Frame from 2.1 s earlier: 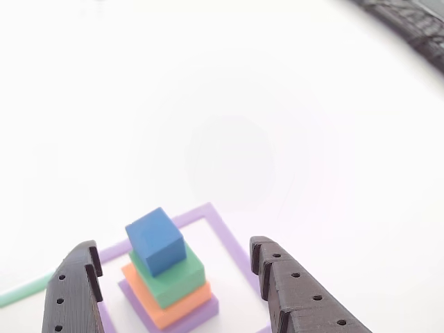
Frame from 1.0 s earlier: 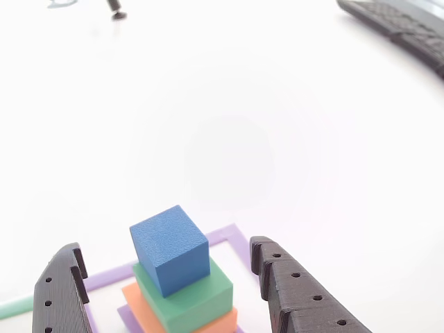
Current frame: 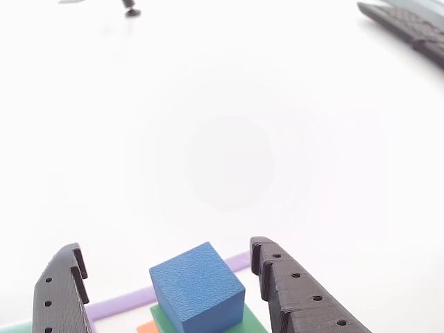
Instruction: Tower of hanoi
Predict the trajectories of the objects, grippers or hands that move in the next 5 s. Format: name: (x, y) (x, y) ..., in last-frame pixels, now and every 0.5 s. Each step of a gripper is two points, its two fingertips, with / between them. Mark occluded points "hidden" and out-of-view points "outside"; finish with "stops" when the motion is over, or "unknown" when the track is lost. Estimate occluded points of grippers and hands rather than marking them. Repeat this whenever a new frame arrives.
small blue cube: (198, 291) (199, 293) (185, 279) (186, 276) (201, 266) (211, 259) (215, 258) stops
green block: (210, 332) (211, 332) (198, 324) (200, 321) (212, 310) (220, 303) (222, 303) (229, 296) (253, 232) (283, 147) (314, 138)
black two-finger gripper: (76, 245)/(254, 239) (76, 245)/(254, 239) (76, 245)/(254, 239) (91, 243)/(254, 239) (101, 242)/(254, 239) (129, 240)/(254, 239) (168, 239)/(255, 239) (176, 239)/(256, 239) stops

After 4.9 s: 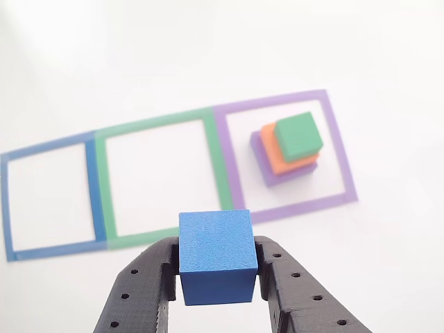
small blue cube: (218, 257) (218, 257) (218, 257) (218, 257) (218, 257) (216, 257) (211, 259) hidden hidden (100, 230) (62, 188)
green block: (298, 137) (377, 144) (425, 149) hidden hidden hidden hidden (421, 290) (319, 227) (221, 162) (160, 103)
black two-finger gripper: (176, 239)/(256, 239) (176, 239)/(256, 239) (176, 239)/(256, 239) (176, 239)/(256, 239) (176, 239)/(256, 239) (167, 239)/(256, 239) (132, 239)/(254, 239) (135, 240)/(254, 239) (181, 241)/(254, 239) (218, 242)/(254, 239) (217, 242)/(254, 239)

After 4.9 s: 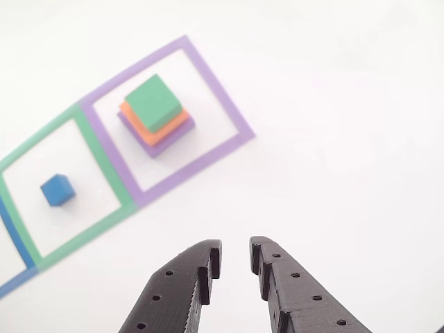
small blue cube: (58, 190) (78, 180) (79, 217) (67, 258) (18, 303) hidden hidden hidden hidden hidden (74, 308)
green block: (153, 103) (188, 101) (200, 141) (198, 178) (148, 214) (146, 260) (167, 267) (177, 268) (188, 263) (199, 255) (203, 252)
black two-finger gripper: (218, 242)/(254, 239) (215, 241)/(254, 239) (189, 240)/(254, 239) (151, 240)/(254, 239) (77, 245)/(254, 239) (58, 248)/(254, 239) (58, 248)/(254, 239) (68, 246)/(254, 239) (95, 243)/(254, 239) (133, 240)/(255, 239) (148, 239)/(255, 239)

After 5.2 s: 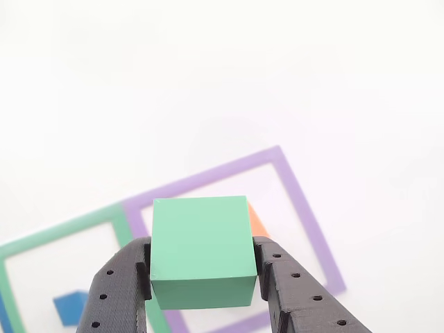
small blue cube: (74, 308) (153, 190) (234, 169) (329, 171) (425, 289) hidden hidden hidden hidden (316, 246) (244, 151)
green block: (203, 252) (203, 252) (203, 252) (203, 252) (203, 252) (203, 252) (203, 252) (187, 257) (154, 298) (97, 207) (77, 144)
black two-finger gripper: (148, 239)/(255, 239) (148, 239)/(255, 239) (148, 239)/(255, 239) (148, 239)/(255, 239) (148, 239)/(255, 239) (148, 239)/(255, 239) (148, 239)/(255, 239) (108, 241)/(254, 239) (136, 240)/(254, 239) (212, 242)/(254, 239) (216, 242)/(254, 239)

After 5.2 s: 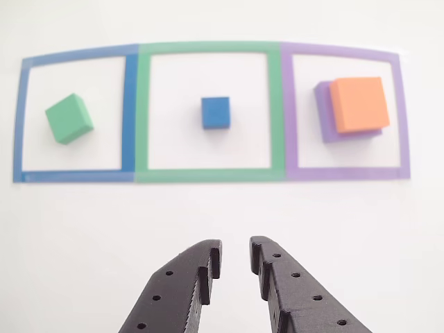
small blue cube: (216, 112) (189, 153) (175, 218) (178, 245) (172, 257) (179, 258) (195, 252) (211, 246) (217, 243) stops
green block: (69, 119) (29, 171) (1, 228) hidden hidden hidden hidden hidden hidden hidden (129, 86)
black two-finger gripper: (218, 242)/(254, 239) (130, 241)/(254, 239) (63, 247)/(254, 239) (49, 250)/(254, 239) (49, 250)/(254, 239) (74, 248)/(254, 239) (116, 244)/(255, 239) (159, 241)/(256, 239) (176, 239)/(257, 239) stops

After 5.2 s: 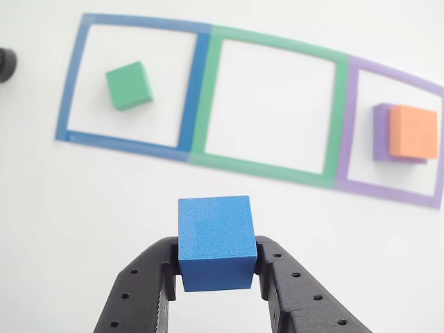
small blue cube: (217, 243) (217, 243) (217, 243) (217, 243) (217, 243) (217, 243) (216, 243) (189, 243) (145, 242) (78, 215) (19, 175)
green block: (129, 86) (175, 93) (186, 180) (209, 273) (210, 283) (213, 280) (217, 274) (194, 265) (153, 252) (90, 217) (33, 176)
black two-finger gripper: (176, 239)/(257, 239) (176, 239)/(257, 239) (176, 239)/(257, 239) (176, 239)/(257, 239) (176, 239)/(257, 239) (166, 239)/(256, 239) (154, 239)/(256, 239) (168, 240)/(255, 239) (199, 241)/(254, 239) (218, 242)/(254, 239) (218, 242)/(254, 239)

